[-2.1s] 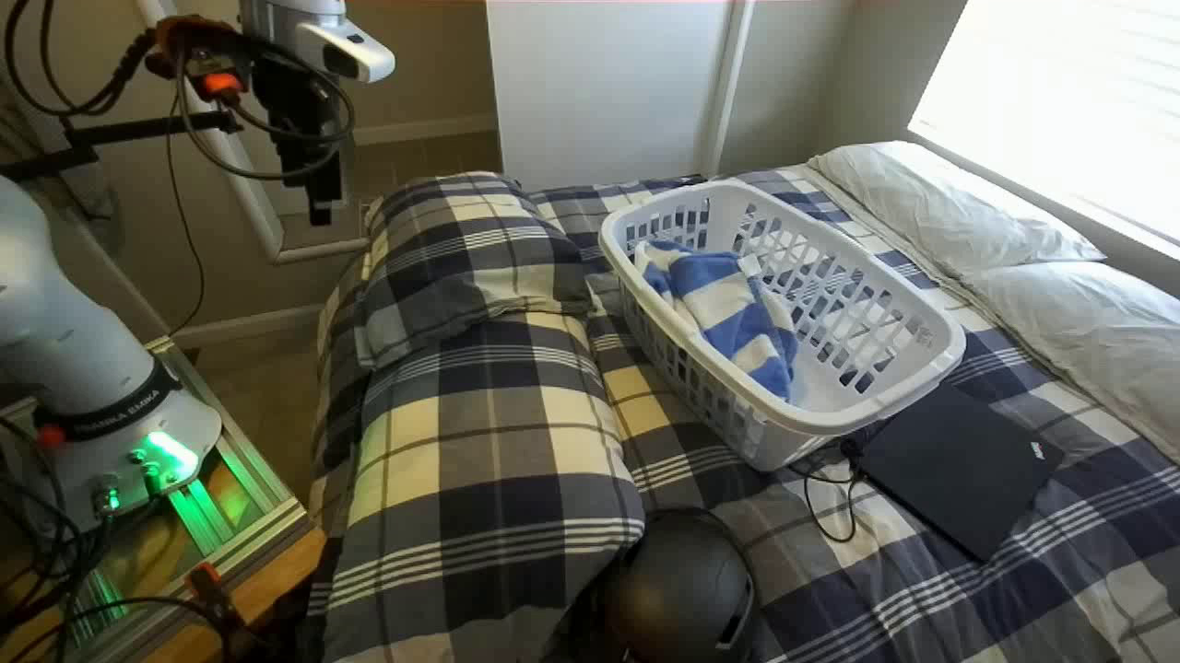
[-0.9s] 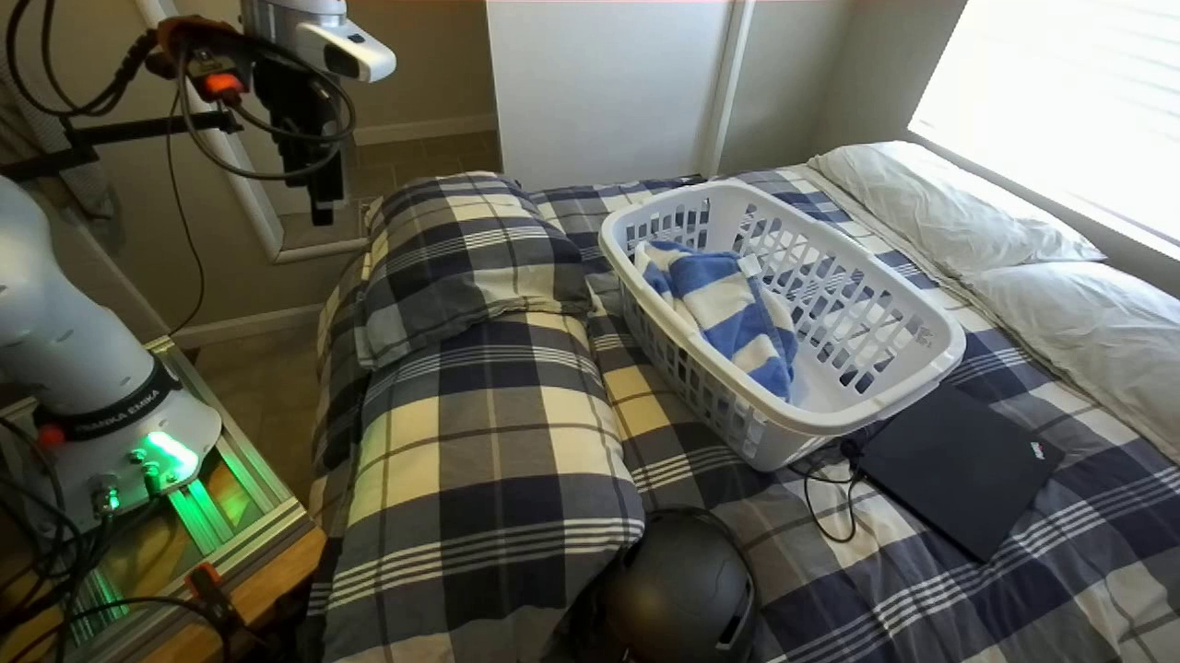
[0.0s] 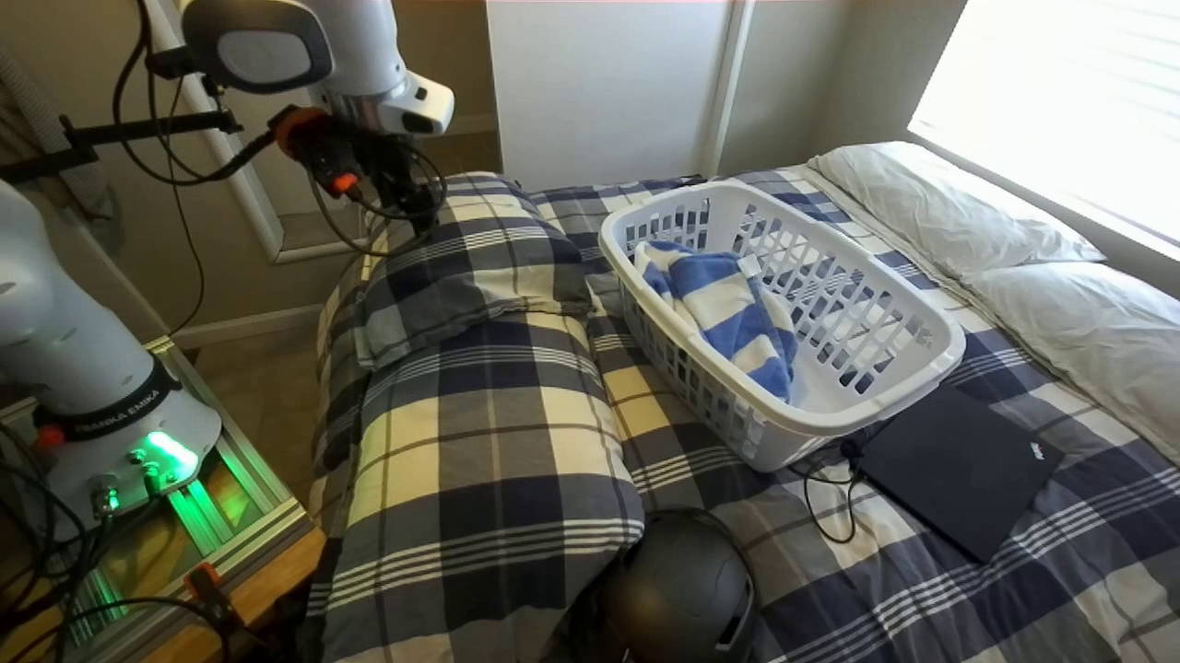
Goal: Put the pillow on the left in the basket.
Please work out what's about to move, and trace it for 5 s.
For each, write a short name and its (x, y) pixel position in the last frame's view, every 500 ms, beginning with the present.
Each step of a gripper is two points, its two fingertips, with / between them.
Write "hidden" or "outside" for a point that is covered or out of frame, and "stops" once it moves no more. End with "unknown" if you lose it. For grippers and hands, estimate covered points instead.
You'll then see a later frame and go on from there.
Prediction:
plaid pillow: (468, 260) (468, 260) (468, 260) (468, 260) (468, 260) (471, 260) (475, 259) (479, 255) (490, 248) (513, 238) (537, 228)
gripper: (425, 241)/(393, 208) (458, 261)/(427, 228) (476, 279)/(446, 245) (477, 280)/(447, 246) (499, 277)/(471, 243) (518, 277)/(494, 242) (522, 274)/(507, 251) (517, 254)/(513, 248) (524, 207)/(523, 206) (547, 162)/(546, 162) (578, 170)/(577, 170)

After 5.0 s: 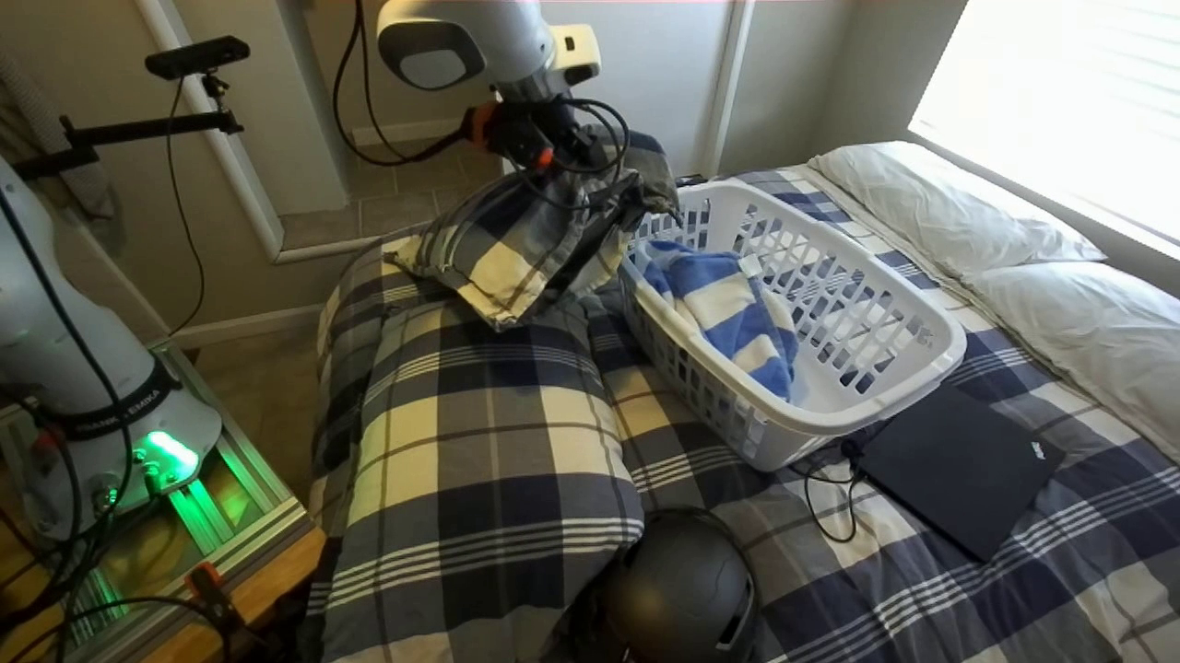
plaid pillow: (537, 228) (558, 216) (580, 204) (640, 174) (695, 186) (708, 192) (717, 226) (724, 274) (726, 311) stops
gripper: (578, 170)/(577, 170) (586, 173)/(585, 173) (622, 140)/(622, 140) (695, 74)/(695, 74) (772, 74)/(771, 74) (764, 71)/(763, 71) (816, 121)/(816, 121) (880, 213)/(875, 214) (961, 152)/(912, 167) (904, 36)/(827, 60) (796, 5)/(724, 17)

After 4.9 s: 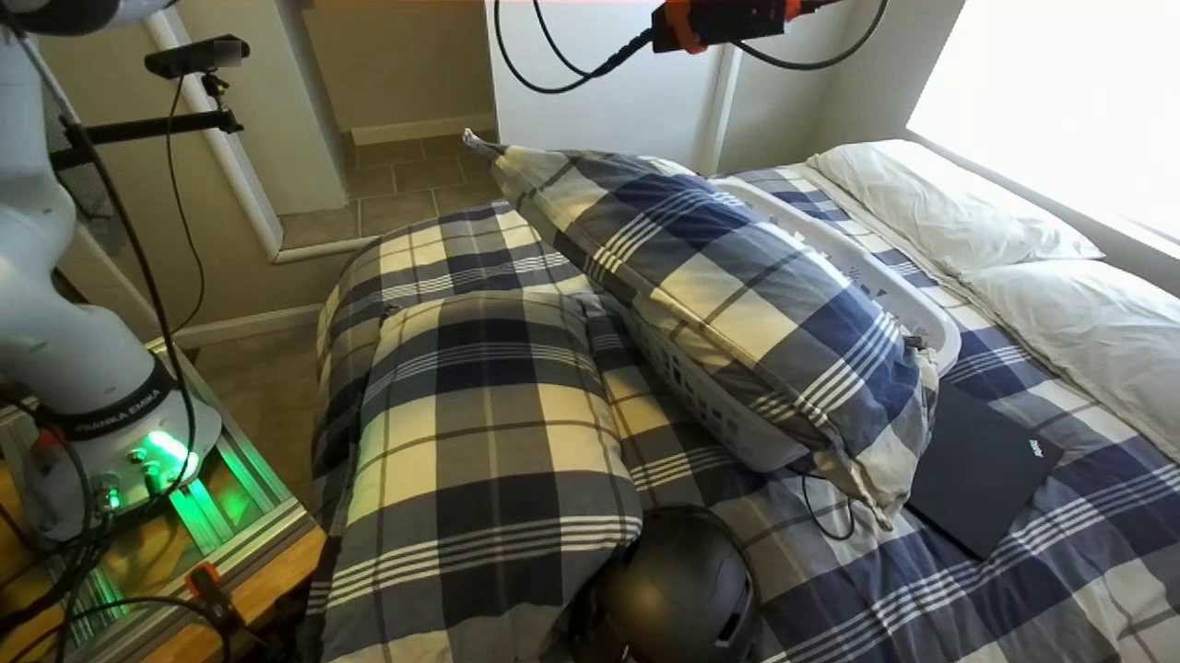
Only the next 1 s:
gripper: (810, 1)/(738, 15) (710, 50)/(642, 44) (688, 112)/(615, 106)

